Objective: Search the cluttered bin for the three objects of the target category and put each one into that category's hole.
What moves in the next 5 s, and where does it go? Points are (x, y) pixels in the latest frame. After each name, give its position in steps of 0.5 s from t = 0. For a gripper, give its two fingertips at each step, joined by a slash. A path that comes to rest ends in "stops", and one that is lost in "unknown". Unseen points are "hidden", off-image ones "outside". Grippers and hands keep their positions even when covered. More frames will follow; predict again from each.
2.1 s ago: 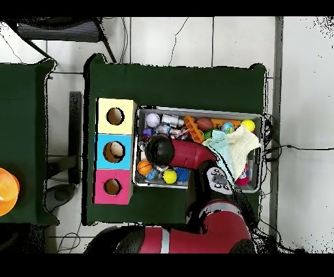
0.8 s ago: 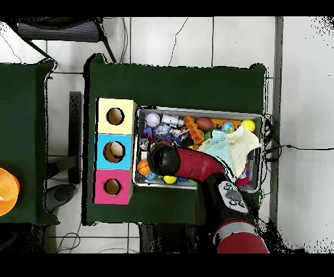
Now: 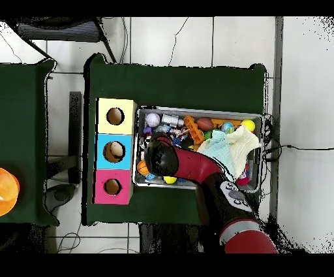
gripper: (152, 132)/(162, 131) (146, 120)/(157, 119) (147, 120)/(157, 119) (162, 121)/(172, 121) (172, 120)/(181, 121) (170, 131)/(180, 131) (168, 131)/(178, 131) (164, 134)/(173, 134) stops

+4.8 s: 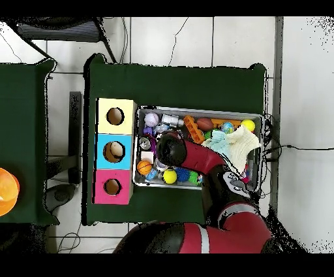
gripper: (162, 134)/(172, 133) (162, 134)/(171, 134) (162, 134)/(171, 134) (160, 134)/(169, 134) (151, 135)/(160, 135) (146, 135)/(156, 134) (148, 136)/(157, 135) (153, 134)/(163, 133) (158, 132)/(168, 131) (165, 133)/(175, 133) (167, 137)/(176, 137)

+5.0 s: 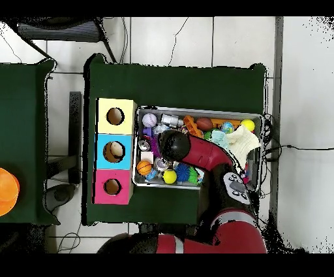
silver-topped can: (144, 145) (144, 141) (144, 140) (144, 140) hidden (144, 140) (144, 140) (144, 140) (144, 139) (144, 139) (144, 136)
gripper: (166, 138)/(175, 138) (161, 140)/(170, 140) (157, 133)/(166, 133) (150, 131)/(160, 131) (149, 133)/(158, 132) (156, 132)/(165, 132) (160, 129)/(169, 129) (162, 131)/(172, 132) (161, 139)/(171, 139) (160, 141)/(169, 141) (157, 139)/(166, 140)

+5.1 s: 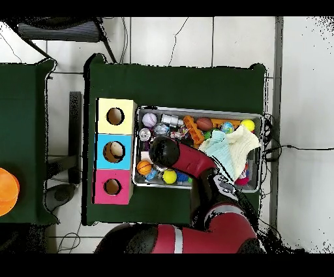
gripper: (156, 139)/(166, 140) (157, 138)/(166, 137) (157, 137)/(166, 137) (157, 137)/(166, 137) (156, 136)/(166, 135) (155, 135)/(164, 133) (155, 134)/(164, 133) (157, 134)/(166, 132) (159, 133)/(168, 132) stops

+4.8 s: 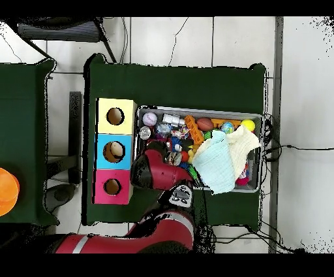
gripper: (161, 134)/(170, 133) (160, 133)/(169, 132) (159, 133)/(168, 132) (160, 132)/(168, 130) (161, 132)/(169, 130) (161, 132)/(169, 129) (161, 131)/(168, 129) (161, 131)/(168, 129) (163, 131)/(169, 129) (169, 122)/(170, 122) (177, 113)/(177, 113)

